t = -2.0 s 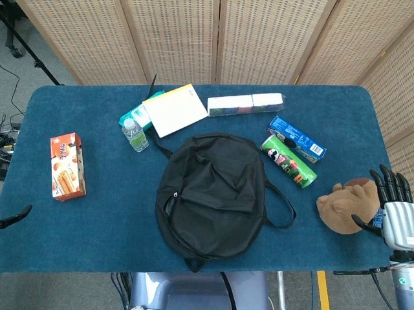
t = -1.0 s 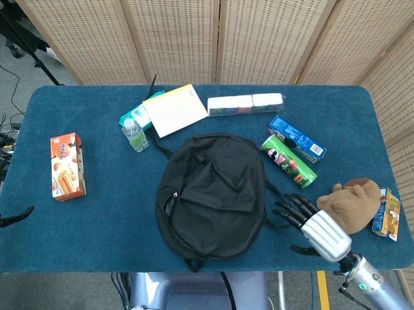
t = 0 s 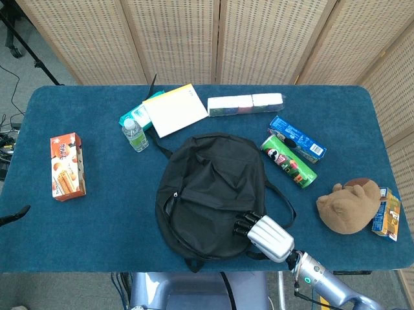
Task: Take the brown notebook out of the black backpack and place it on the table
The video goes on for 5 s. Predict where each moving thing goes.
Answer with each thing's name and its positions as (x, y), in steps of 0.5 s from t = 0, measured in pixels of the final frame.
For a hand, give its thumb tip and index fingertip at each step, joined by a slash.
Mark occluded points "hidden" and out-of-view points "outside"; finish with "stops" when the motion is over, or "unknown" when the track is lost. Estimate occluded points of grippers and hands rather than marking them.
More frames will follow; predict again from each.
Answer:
left robot hand: (30, 206)/(0, 161) (34, 206)/(6, 161) (53, 210)/(34, 161) (87, 218)/(80, 172) (125, 227)/(129, 188) (163, 230)/(173, 202) (182, 235)/(201, 209) (196, 232)/(217, 210) (204, 234)/(226, 213) (211, 234)/(232, 213) (219, 231)/(237, 210)
right robot hand: (247, 254)/(234, 232) (241, 237)/(235, 218) (238, 210)/(236, 196) (241, 187)/(242, 175) (241, 173)/(244, 163) (241, 171)/(244, 160) (242, 170)/(246, 157) (244, 171)/(249, 156) (248, 168)/(252, 155) (252, 166)/(256, 153) (257, 164)/(260, 152)

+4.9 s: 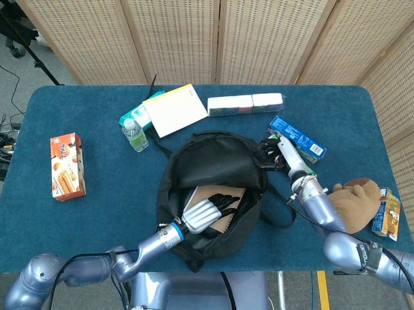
brown spiral notebook: (215, 204) (216, 202) (217, 195) (216, 190) (213, 187) (206, 187) (210, 198) (208, 206) (174, 200) (127, 197) (110, 180)
black backpack: (212, 194) (213, 194) (215, 192) (217, 191) (220, 190) (223, 189) (221, 189) (224, 187) (224, 187) (222, 188) (221, 188)
left robot hand: (219, 232)/(237, 211) (222, 228)/(239, 207) (227, 217)/(238, 205) (227, 213)/(235, 203) (219, 212)/(229, 204) (205, 211)/(217, 206) (204, 210)/(214, 204) (196, 207)/(205, 201) (152, 195)/(161, 192) (109, 185)/(116, 186) (102, 171)/(107, 144)
right robot hand: (256, 164)/(259, 152) (258, 163)/(261, 151) (264, 162)/(266, 150) (268, 160)/(270, 149) (273, 158)/(276, 147) (279, 158)/(282, 147) (276, 160)/(279, 150) (282, 162)/(285, 153) (281, 167)/(284, 157) (277, 172)/(280, 161) (275, 178)/(278, 166)

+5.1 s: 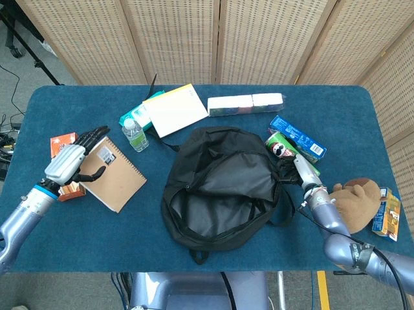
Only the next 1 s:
left robot hand: (105, 167)/(109, 130) (78, 163)/(68, 121) (49, 187)/(32, 147)
right robot hand: (275, 179)/(278, 167) (273, 206)/(268, 165) (332, 206)/(313, 177)

